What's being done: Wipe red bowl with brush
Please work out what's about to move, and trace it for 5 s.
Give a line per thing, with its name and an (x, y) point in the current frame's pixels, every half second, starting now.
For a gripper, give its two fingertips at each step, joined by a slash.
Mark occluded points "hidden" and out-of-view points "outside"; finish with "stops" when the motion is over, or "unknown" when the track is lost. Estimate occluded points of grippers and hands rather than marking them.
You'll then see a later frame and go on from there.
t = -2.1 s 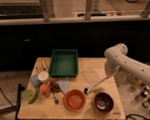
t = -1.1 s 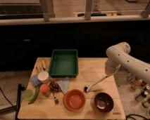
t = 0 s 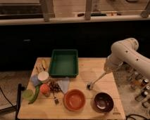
white brush with black bristles: (97, 81) (95, 80) (94, 81) (94, 81) (93, 83) (91, 85) stops
robot's right gripper: (107, 72)/(106, 71) (103, 71)/(102, 71) (101, 72)/(100, 72) (100, 73)/(99, 73) (103, 78)/(95, 70) (103, 82)/(90, 71) (102, 82)/(90, 71) (102, 83)/(91, 72) (99, 88)/(89, 76) (98, 89)/(90, 76) (96, 88)/(91, 78)

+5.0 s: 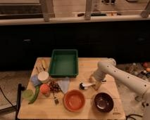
white brush with black bristles: (91, 85) (91, 85) (93, 83) (94, 82) (96, 81) (97, 80) (98, 79) (96, 81) (95, 83) (93, 85) (92, 87)
robot's right gripper: (96, 88)/(91, 78) (95, 84)/(93, 81) (95, 82)/(95, 81) (100, 76)/(99, 75) (100, 76)/(100, 75) (101, 77)/(101, 76) (101, 79)/(100, 78) (100, 81)/(99, 80) (99, 83)/(98, 82) (98, 86)/(98, 85) (97, 88)/(97, 87)

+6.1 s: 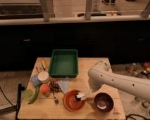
white brush with black bristles: (88, 92) (86, 92) (81, 92) (81, 95) (84, 96) (80, 93) (76, 96) (81, 97) (79, 92) (76, 91) (78, 96)
robot's right gripper: (92, 91)/(92, 90) (90, 90)/(90, 89) (85, 89)/(84, 88) (82, 93)/(82, 93) (90, 94)/(89, 93) (85, 89)/(84, 89) (79, 91)/(78, 91) (87, 94)/(86, 93) (86, 86)/(85, 86) (78, 87)/(77, 86) (82, 93)/(81, 92)

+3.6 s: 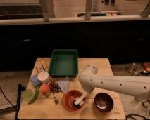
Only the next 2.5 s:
white brush with black bristles: (83, 96) (78, 91) (76, 93) (80, 96) (84, 93) (76, 94)
robot's right gripper: (88, 93)/(87, 92) (85, 85)/(84, 85) (77, 89)/(76, 88) (85, 93)/(84, 92) (89, 88)/(88, 88) (80, 89)/(79, 88)

